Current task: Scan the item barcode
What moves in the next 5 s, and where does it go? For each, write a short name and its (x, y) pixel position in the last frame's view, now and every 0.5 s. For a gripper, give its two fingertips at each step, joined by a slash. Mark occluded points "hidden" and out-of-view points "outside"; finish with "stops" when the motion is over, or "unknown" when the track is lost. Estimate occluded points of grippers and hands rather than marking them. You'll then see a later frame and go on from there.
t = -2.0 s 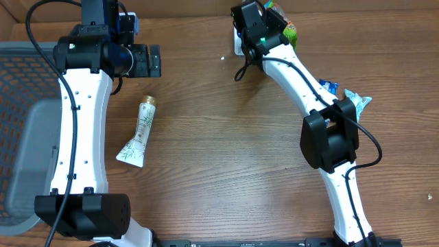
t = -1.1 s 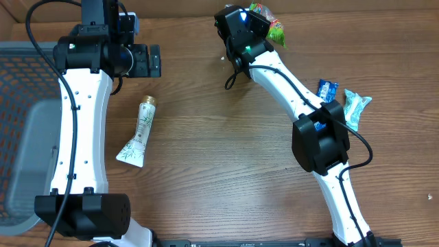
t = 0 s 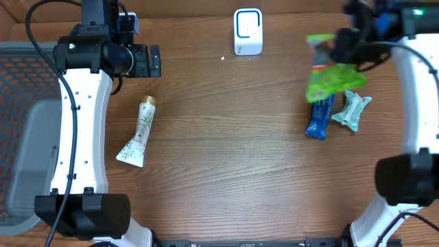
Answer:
green snack bag: (332, 67) (337, 82) (342, 98) (346, 110) stops
robot's right gripper: (333, 57)/(334, 57) (338, 91)/(353, 98) (333, 76)/(357, 91) (286, 65)/(310, 72) (285, 66)/(309, 73) (285, 67)/(310, 73) (279, 68)/(305, 73) (240, 66)/(263, 66) (183, 106)/(207, 104) (193, 102)/(218, 100) (193, 103)/(219, 100)

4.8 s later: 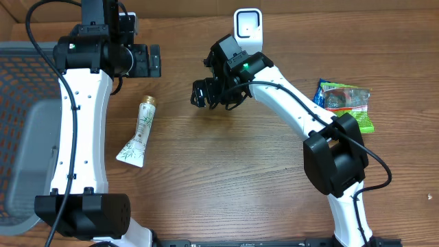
robot's left gripper: (119, 65)/(157, 63) (119, 65)/(157, 63) (119, 65)/(157, 63) (119, 63)/(157, 60) (72, 57)/(116, 49) (38, 61)/(84, 46) (50, 65)/(94, 49) (57, 75)/(98, 58) (62, 79)/(101, 61) (119, 84)/(160, 79) (125, 108)/(159, 104)
robot's right gripper: (193, 102)/(219, 100) (193, 104)/(219, 101) (193, 104)/(219, 101) (185, 104)/(210, 101) (146, 112)/(174, 110) (125, 122)/(155, 118) (148, 127)/(177, 118) (144, 124)/(172, 113) (152, 132)/(178, 119) (211, 53)/(241, 54) (238, 49)/(265, 52)

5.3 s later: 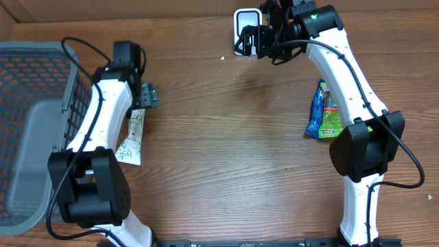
white tube with gold cap: (132, 132) (136, 131) (159, 121) (182, 108) (181, 108) (181, 108) (190, 121) (205, 129) (226, 112) (240, 106) (241, 105)
robot's left gripper: (113, 105)/(146, 100) (128, 131)/(154, 127) (171, 123)/(197, 122) (184, 110)/(206, 110) (134, 50)/(168, 41) (93, 46)/(131, 29) stops
robot's right gripper: (236, 50)/(264, 53) (236, 50)/(264, 53) (237, 52)/(264, 55) (246, 52)/(273, 52) (213, 76)/(235, 60) (175, 119)/(184, 100) (189, 108)/(190, 107) (205, 136)/(205, 136) (231, 112)/(240, 114) (249, 87)/(263, 82) (230, 95)/(230, 95)

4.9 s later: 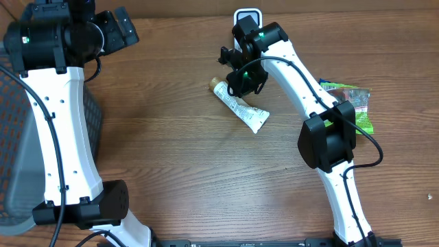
white tube with gold cap: (240, 106) (243, 101) (252, 96) (252, 97) (252, 97) (250, 99) (246, 104) (246, 97) (252, 74) (259, 50) (264, 43)
robot's right gripper: (235, 95)/(235, 95) (227, 108)/(227, 108) (238, 107)/(240, 107) (250, 82)/(266, 70) (245, 99)/(255, 87) (246, 93)/(249, 91) (243, 102)/(243, 102) (244, 93)/(244, 93) (271, 38)/(271, 38) (274, 14)/(274, 14) (268, 43)/(268, 43)

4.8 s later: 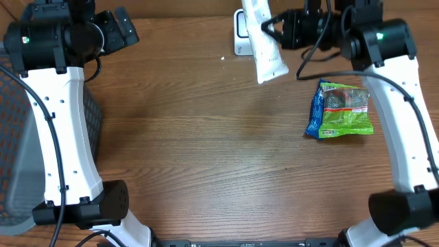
white tube with gold cap: (263, 34) (267, 61) (272, 72) (276, 58) (279, 17) (274, 10) (270, 14) (261, 19) (276, 14) hidden hidden
robot's right gripper: (265, 28)/(265, 28) (271, 69)/(272, 69) (273, 73)/(273, 73) (275, 60)/(276, 60) (274, 12)/(274, 12) (268, 11)/(268, 11) (264, 16)/(264, 16) (259, 23)/(259, 23) (270, 18)/(271, 18) (266, 18)/(266, 18) (266, 28)/(266, 28)

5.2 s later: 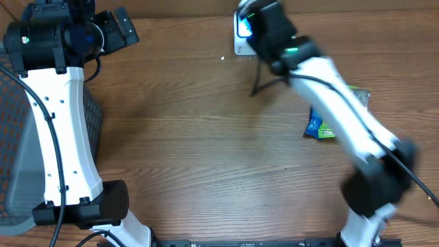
white tube with gold cap: hidden (327, 55) (350, 85) (354, 104) stops
robot's left gripper: (93, 47)/(130, 29) (93, 47)/(130, 29) (93, 47)/(130, 29) (93, 47)/(130, 29) (93, 47)/(130, 29) (93, 47)/(130, 29) (93, 47)/(130, 29) (93, 47)/(130, 29) (93, 47)/(130, 29) (93, 47)/(130, 29) (88, 56)/(128, 42)
robot's right gripper: (268, 26)/(268, 26) (328, 49)/(328, 49) (351, 83)/(351, 83) (359, 99)/(372, 106) (367, 59)/(395, 70) (372, 94)/(413, 98) (358, 91)/(409, 77) (315, 141)/(353, 129) (309, 146)/(345, 135) stops

